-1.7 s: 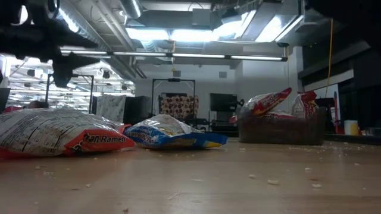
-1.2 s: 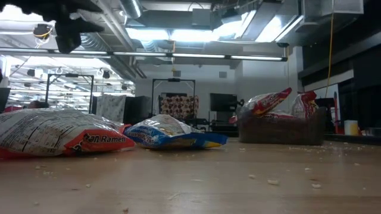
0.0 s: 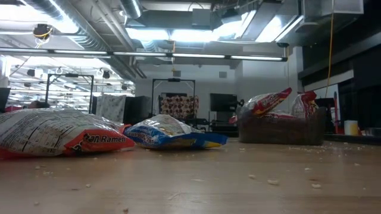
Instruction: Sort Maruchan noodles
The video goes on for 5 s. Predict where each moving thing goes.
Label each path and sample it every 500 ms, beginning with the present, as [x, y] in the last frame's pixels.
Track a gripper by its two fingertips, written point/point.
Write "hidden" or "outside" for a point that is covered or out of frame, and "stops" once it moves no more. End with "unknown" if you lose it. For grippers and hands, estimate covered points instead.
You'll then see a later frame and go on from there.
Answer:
blue ramen packet: [173, 133] [173, 133] [173, 133] [173, 133] [173, 133] [173, 133] [173, 133] [168, 133] [165, 132] hidden hidden
robot's right gripper: outside outside outside outside outside [226, 96]/[217, 92] [211, 142]/[204, 128] [200, 148]/[200, 137] [198, 146]/[198, 146] [160, 86]/[160, 86] outside

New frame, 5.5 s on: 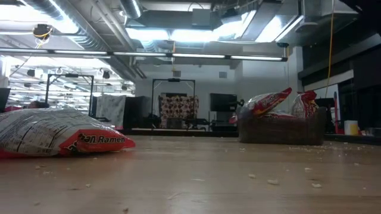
orange and white ramen packet: [54, 134] [54, 134] [54, 134] [54, 134] [54, 134] [54, 134] [54, 134] [54, 134] [52, 133] [46, 133] [108, 102]
robot's right gripper: outside outside outside outside outside outside [60, 5]/[66, 8] [136, 140]/[134, 135] [120, 149]/[120, 144] [93, 143]/[96, 138] [95, 147]/[95, 147]

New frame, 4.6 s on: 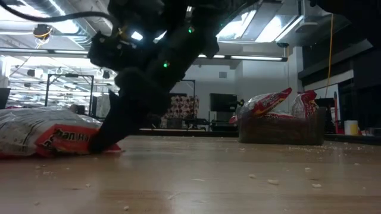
orange and white ramen packet: [45, 133] [123, 95] [201, 56] [299, 17] hidden hidden hidden hidden hidden hidden hidden
robot's right gripper: [90, 150]/[94, 146] [103, 139]/[103, 139] [167, 61]/[167, 61] outside outside outside outside outside outside outside outside

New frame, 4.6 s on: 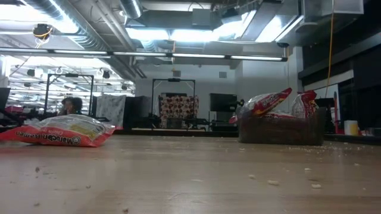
orange and white ramen packet: [63, 131] [63, 131] [63, 131] [63, 131] [63, 131] [63, 131] [63, 131] [63, 131] [71, 129] [85, 130] [141, 112]
robot's right gripper: outside outside outside outside outside [196, 4]/[196, 10] [118, 83]/[133, 89] [97, 111]/[113, 118] [108, 135]/[118, 137] [121, 140]/[121, 140] [138, 98]/[138, 98]

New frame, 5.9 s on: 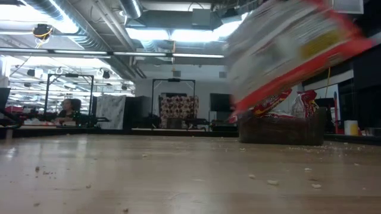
orange and white ramen packet: [289, 52] [367, 33] hidden hidden hidden hidden hidden hidden hidden hidden hidden
robot's right gripper: [279, 5]/[279, 5] outside outside outside outside outside outside outside outside outside outside

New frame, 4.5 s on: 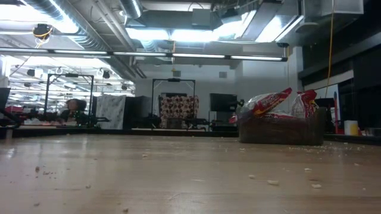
robot's left gripper: outside outside outside outside outside outside [82, 9]/outside [76, 10]/outside [81, 37]/[72, 25] [85, 40]/[76, 30] [85, 40]/[77, 30]
robot's right gripper: outside outside outside outside outside outside outside outside [372, 15]/[372, 15] [337, 35]/[337, 35] [328, 39]/[328, 39]

